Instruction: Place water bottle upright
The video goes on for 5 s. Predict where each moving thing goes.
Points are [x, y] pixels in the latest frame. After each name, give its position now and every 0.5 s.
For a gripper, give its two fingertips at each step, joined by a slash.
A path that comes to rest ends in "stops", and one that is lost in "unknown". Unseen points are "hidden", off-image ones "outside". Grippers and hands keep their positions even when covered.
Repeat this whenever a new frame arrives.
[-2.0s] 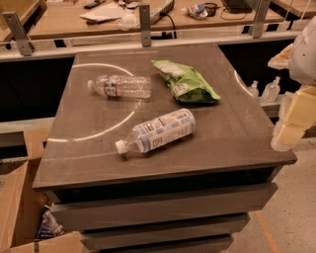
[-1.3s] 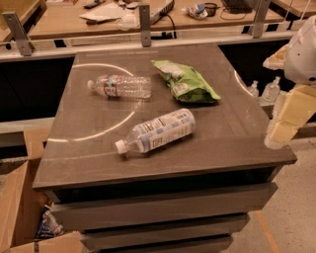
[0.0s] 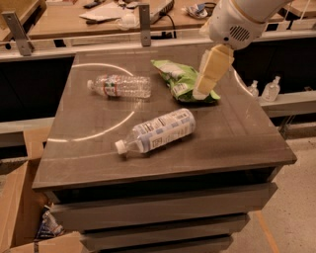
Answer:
clear water bottle with red and green label: [121, 86] [121, 86] [121, 86] [121, 86] [121, 86] [121, 86] [121, 86] [121, 86] [121, 86] [120, 85] [122, 78]
robot gripper with yellow fingers: [198, 96]/[201, 32] [187, 94]/[193, 35] [176, 92]/[186, 39] [163, 92]/[170, 42] [146, 96]/[151, 47] [129, 100]/[135, 54] [119, 101]/[125, 58] [118, 102]/[124, 63] [117, 102]/[122, 67] [118, 98]/[121, 73] [119, 89]/[122, 72]

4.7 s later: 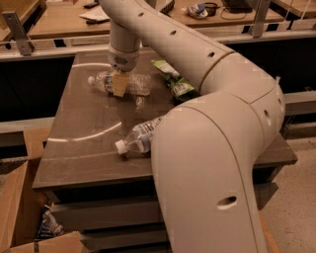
clear water bottle with red and green label: [121, 84] [122, 75] [125, 66] [127, 60] [123, 62] [122, 66] [123, 68] [125, 69] [123, 68] [123, 71] [124, 73]
robot gripper with yellow fingers: [118, 95]/[121, 77] [119, 86]/[123, 70] [120, 77]/[124, 61] [119, 71]/[124, 54] [114, 73]/[119, 54] [113, 77]/[118, 58] [113, 80]/[119, 61] [113, 80]/[119, 62] [111, 79]/[118, 61] [110, 81]/[117, 63] [112, 82]/[118, 65]

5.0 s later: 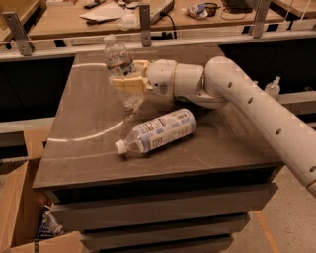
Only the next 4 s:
clear water bottle with red and green label: [124, 73] [126, 75] [128, 77] [130, 78] [131, 79] stops
robot gripper with yellow fingers: [112, 82]/[118, 65] [114, 83]/[120, 67] [116, 85]/[123, 69] [118, 87]/[125, 70] [118, 93]/[134, 70] [124, 104]/[146, 66] [133, 106]/[157, 64] [144, 104]/[170, 60] [160, 100]/[190, 53]

